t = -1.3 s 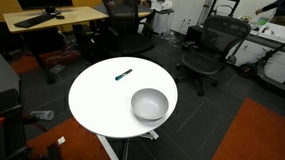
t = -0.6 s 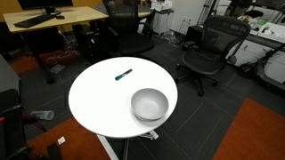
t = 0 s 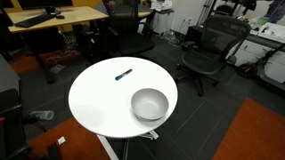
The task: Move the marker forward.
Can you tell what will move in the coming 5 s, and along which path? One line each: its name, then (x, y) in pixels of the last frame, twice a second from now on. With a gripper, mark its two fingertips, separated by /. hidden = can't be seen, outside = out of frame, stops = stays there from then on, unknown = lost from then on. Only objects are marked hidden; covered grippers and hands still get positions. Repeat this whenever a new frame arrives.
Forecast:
gripper: (8, 24)/(8, 7) (72, 33)/(62, 23) (104, 43)/(92, 36) (118, 52)/(107, 46) (121, 58)/(110, 51) (125, 57)/(114, 51) (127, 64)/(117, 58) (126, 71)/(116, 65) (127, 73)/(117, 67) (128, 75)/(120, 69) (128, 74)/(124, 72)

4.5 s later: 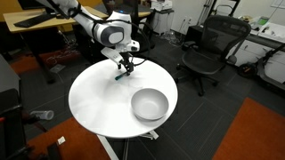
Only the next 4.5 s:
teal and black marker: (124, 75) (124, 74) (123, 73) (117, 73) (108, 79) (102, 88) (102, 92) (102, 96) stops
gripper: (128, 75)/(120, 69) (128, 74)/(124, 72) (128, 73)/(126, 72) (122, 70)/(120, 69) (112, 78)/(109, 77) (106, 85)/(102, 85) (105, 88)/(101, 89) (106, 88)/(98, 89) (109, 85)/(92, 86) (105, 78)/(87, 78)

